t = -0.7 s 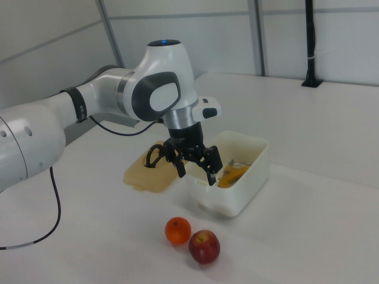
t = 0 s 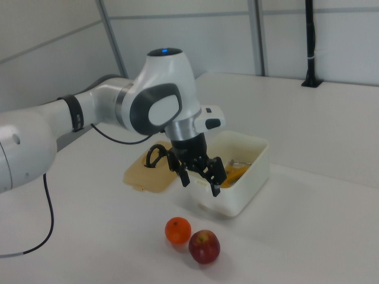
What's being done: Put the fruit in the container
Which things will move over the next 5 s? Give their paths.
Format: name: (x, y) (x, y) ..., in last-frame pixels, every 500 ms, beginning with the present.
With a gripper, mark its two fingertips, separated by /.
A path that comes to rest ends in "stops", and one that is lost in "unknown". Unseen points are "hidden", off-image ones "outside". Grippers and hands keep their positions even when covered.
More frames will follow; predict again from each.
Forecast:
red apple: (204, 247) (205, 247) (206, 248) (206, 243) (207, 221) (214, 206) (222, 191) (226, 187) stops
orange: (178, 231) (178, 231) (178, 231) (178, 231) (178, 231) (178, 231) (178, 231) (178, 231) (178, 231) (178, 231) (178, 221)
gripper: (216, 194)/(188, 185) (215, 218)/(188, 209) (215, 241)/(189, 232) (220, 253)/(194, 246) (215, 215)/(190, 206) (219, 169)/(197, 159) (228, 172)/(207, 161) (202, 189)/(178, 177) (183, 221)/(157, 213) (186, 227)/(160, 222) (191, 231)/(166, 227)

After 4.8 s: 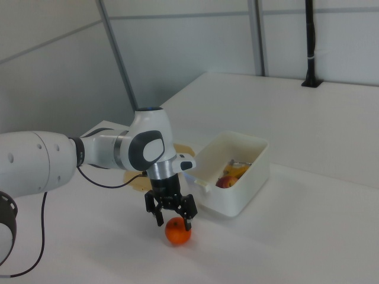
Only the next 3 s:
orange: (178, 231) (178, 212) (179, 193) (180, 175) (188, 179) (197, 183) (203, 186)
gripper: (188, 229)/(162, 225) (190, 232)/(169, 230) (189, 222)/(169, 220) (187, 179)/(168, 174) (216, 166)/(198, 159) (218, 166)/(195, 157) (209, 176)/(183, 167)

